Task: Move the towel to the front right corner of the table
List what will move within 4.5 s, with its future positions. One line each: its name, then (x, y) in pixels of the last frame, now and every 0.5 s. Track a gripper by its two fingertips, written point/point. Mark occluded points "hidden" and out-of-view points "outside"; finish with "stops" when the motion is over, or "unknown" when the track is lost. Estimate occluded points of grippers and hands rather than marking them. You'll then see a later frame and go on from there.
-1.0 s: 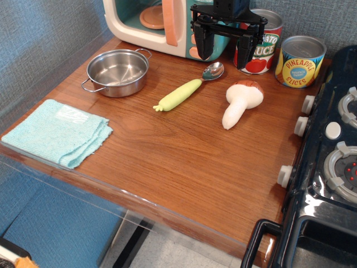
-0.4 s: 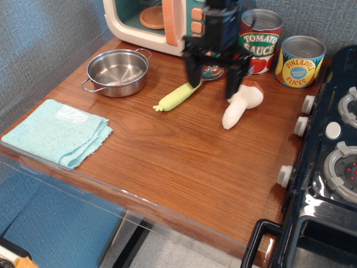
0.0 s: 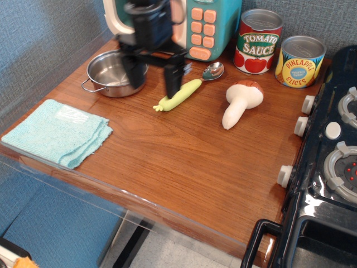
light blue towel: (57, 133) (57, 133) (57, 133) (57, 133) (102, 143) (158, 154) (204, 177) (217, 196) (214, 193) (212, 195)
black robot gripper: (137, 88)/(172, 97) (64, 110)/(96, 121) (37, 120)/(68, 134) (42, 127)/(72, 142) (87, 136)/(118, 151) (142, 146)/(175, 161) (187, 167)/(223, 184) (198, 182)/(239, 201) (187, 166)/(235, 186) (176, 145)/(223, 162)

